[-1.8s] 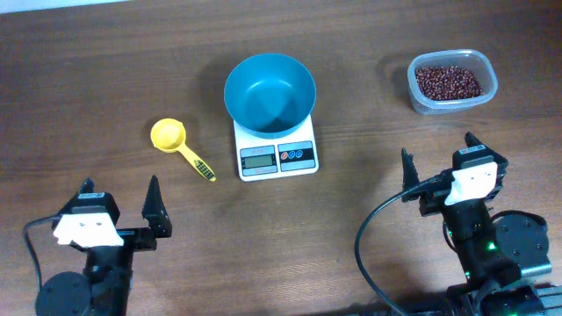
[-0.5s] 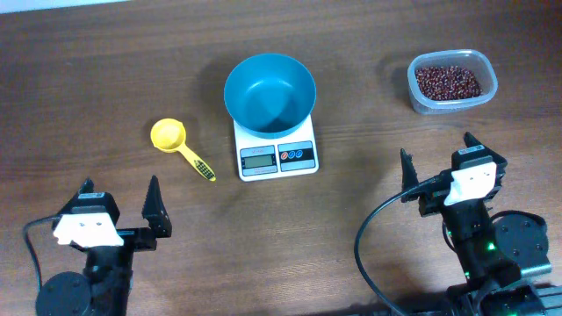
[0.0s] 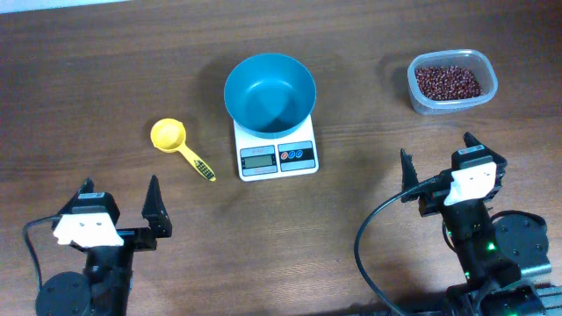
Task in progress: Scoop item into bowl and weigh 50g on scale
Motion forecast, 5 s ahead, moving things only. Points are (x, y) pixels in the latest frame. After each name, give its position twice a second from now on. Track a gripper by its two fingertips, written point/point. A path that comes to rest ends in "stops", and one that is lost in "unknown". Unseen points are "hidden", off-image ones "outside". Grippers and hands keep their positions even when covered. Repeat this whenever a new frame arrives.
robot's left gripper: (91, 181)/(154, 177) (91, 181)/(153, 177) (91, 181)/(154, 177) (89, 174)/(154, 172) (88, 178)/(153, 177) (112, 195)/(170, 191) (145, 227)/(196, 225) (158, 244)/(206, 242) (136, 249)/(187, 232) (95, 227)/(155, 199) (98, 228)/(157, 199)

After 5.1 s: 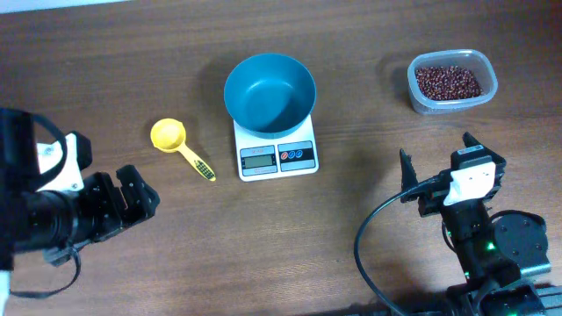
yellow measuring scoop: (178, 146) (178, 146) (178, 146) (178, 146) (169, 149) (145, 159) (162, 171) (176, 220) (197, 242) (214, 225) (214, 223)
robot's left gripper: (100, 228)/(158, 197) (105, 225)/(160, 194) (78, 190)/(131, 154) (109, 144)/(153, 106) (153, 150)/(174, 133) (140, 141)/(141, 140) (131, 176)/(131, 176) (98, 228)/(98, 228) (179, 269)/(179, 268) (191, 243)/(191, 243) (191, 242)/(191, 242)
robot's right gripper: (403, 150)/(462, 135) (403, 150)/(462, 135) (403, 150)/(462, 135) (403, 150)/(462, 135) (403, 150)/(462, 135) (403, 150)/(462, 135) (403, 150)/(462, 135) (403, 150)/(462, 135) (403, 151)/(462, 135) (352, 200)/(363, 187) (351, 212)/(347, 219)

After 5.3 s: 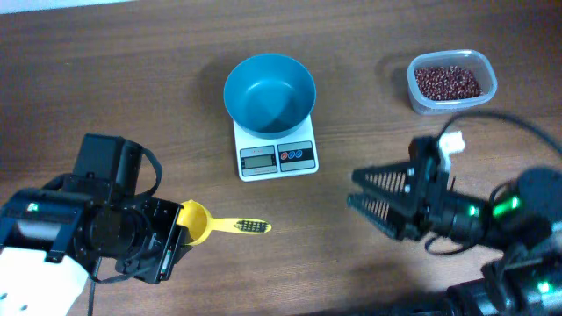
yellow measuring scoop: (214, 224) (222, 225) (231, 225) (237, 224) (240, 226) (243, 229) (243, 229) (244, 229) (248, 233) (263, 251) (304, 248)
robot's left gripper: (191, 243)/(191, 243) (194, 242)/(194, 242) (212, 252)/(213, 251) (216, 243)/(216, 242) (219, 243)/(219, 243) (223, 246)/(223, 246) (223, 246)/(223, 246) (224, 247)/(224, 247) (221, 259)/(226, 245) (206, 279)/(231, 225) (192, 276)/(228, 224)
robot's right gripper: (355, 177)/(349, 200) (265, 219)/(282, 225) (248, 218)/(262, 218) (249, 224)/(258, 227) (250, 225)/(257, 228) (250, 224)/(255, 226) (250, 225)/(255, 227) (250, 230)/(253, 232) (256, 236)/(256, 236) (267, 250)/(267, 250) (300, 261)/(301, 261)

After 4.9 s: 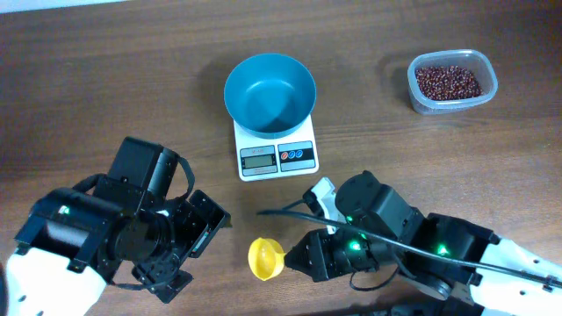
yellow measuring scoop: (280, 260) (401, 200) (485, 169) (511, 180) (540, 182) (559, 175) stops
robot's left gripper: (192, 276)/(229, 224) (191, 276)/(228, 224) (196, 244)/(239, 204) (199, 184)/(237, 183) (237, 156)/(237, 156) (279, 172)/(279, 172) (291, 154)/(291, 154) (292, 152)/(292, 152) (289, 149)/(289, 149) (288, 150)/(288, 150) (252, 141)/(252, 141)
robot's right gripper: (287, 261)/(287, 261) (368, 231)/(368, 230) (507, 196)/(507, 196) (506, 205)/(506, 204) (552, 205)/(552, 205) outside stops

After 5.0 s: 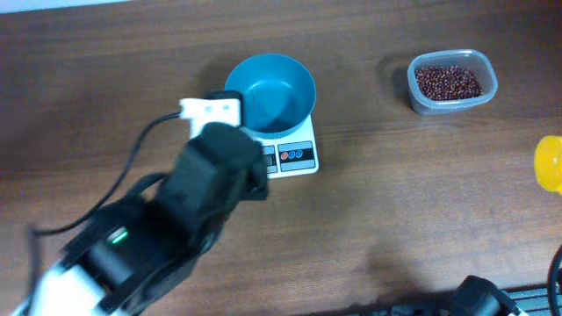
yellow measuring scoop: (559, 175) (550, 152) (514, 54) (456, 20) (438, 21) (437, 24) (436, 28) (447, 41) hidden hidden hidden
robot's left gripper: (252, 141)/(252, 141) (118, 148)/(118, 148) (69, 79)/(69, 79) (184, 147)/(184, 147) (166, 153)/(222, 185) (172, 145)/(216, 196) (165, 152)/(201, 205) (176, 141)/(214, 186) stops
robot's right gripper: outside (559, 190)/(559, 190) (486, 63)/(486, 63) (452, 28)/(452, 28) (435, 27)/(436, 27) (435, 30)/(435, 30) (433, 40)/(434, 40) (439, 42)/(440, 42) (473, 70)/(474, 70) (472, 80)/(472, 80) (459, 92)/(459, 92)

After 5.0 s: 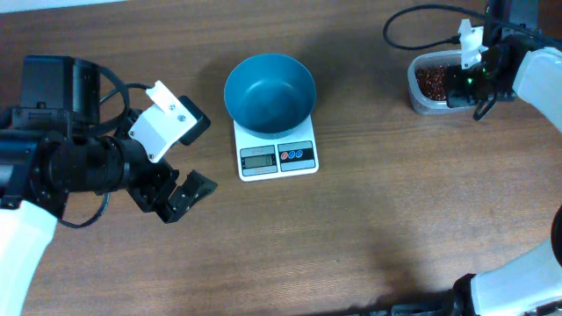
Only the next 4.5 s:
yellow measuring scoop: hidden hidden hidden hidden (480, 82) (483, 73) (464, 57) (405, 56) (346, 56) (311, 55)
robot's right gripper: (459, 92)/(459, 92) (459, 97)/(459, 97) (466, 101)/(466, 101) (468, 96)/(468, 96) (489, 92)/(489, 92) (488, 82)/(488, 82) (472, 68)/(472, 68) (363, 63)/(363, 63) (322, 66)/(322, 66) (319, 69)/(319, 69)

